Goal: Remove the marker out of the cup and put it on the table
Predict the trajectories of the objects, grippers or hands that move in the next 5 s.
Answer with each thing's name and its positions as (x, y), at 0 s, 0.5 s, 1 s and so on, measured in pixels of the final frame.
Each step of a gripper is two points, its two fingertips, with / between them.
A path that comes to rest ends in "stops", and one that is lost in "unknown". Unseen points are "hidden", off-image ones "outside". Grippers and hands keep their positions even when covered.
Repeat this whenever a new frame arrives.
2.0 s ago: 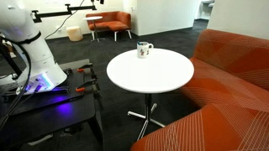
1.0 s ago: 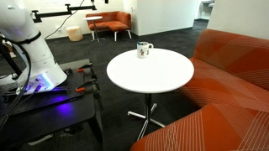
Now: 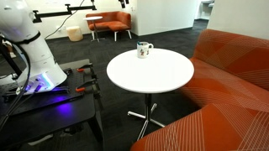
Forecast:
gripper: (124, 7)/(128, 3) (128, 16)/(133, 13) (132, 22)/(137, 18) (136, 26)/(140, 21) (135, 27)/(140, 22) (136, 31)/(140, 26) (137, 33)/(142, 29) (136, 35)/(141, 30) (137, 38)/(141, 32) (137, 40)/(141, 35) (137, 40)/(140, 37)

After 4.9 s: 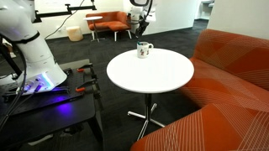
gripper: (137, 40)/(140, 37) (137, 41)/(140, 38) (138, 43)/(141, 40) (139, 43)/(142, 41) stops

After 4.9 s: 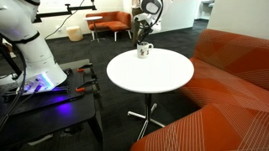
teal marker: (142, 49) (142, 49) (142, 48) (143, 45) (144, 39) (146, 36) (148, 33) (150, 35) (151, 44) (150, 52) (149, 58)
gripper: (138, 44)/(140, 42) (139, 44)/(140, 43) (139, 44)/(140, 43) (141, 41)/(142, 40) (142, 34)/(143, 33) (142, 28)/(143, 26) (145, 26)/(146, 24) (147, 27)/(149, 26) (150, 35)/(152, 34) (151, 40)/(153, 39) (149, 40)/(158, 35)

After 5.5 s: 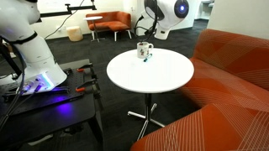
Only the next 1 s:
gripper: (147, 34)/(157, 27) (145, 29)/(154, 21) (144, 29)/(153, 20)

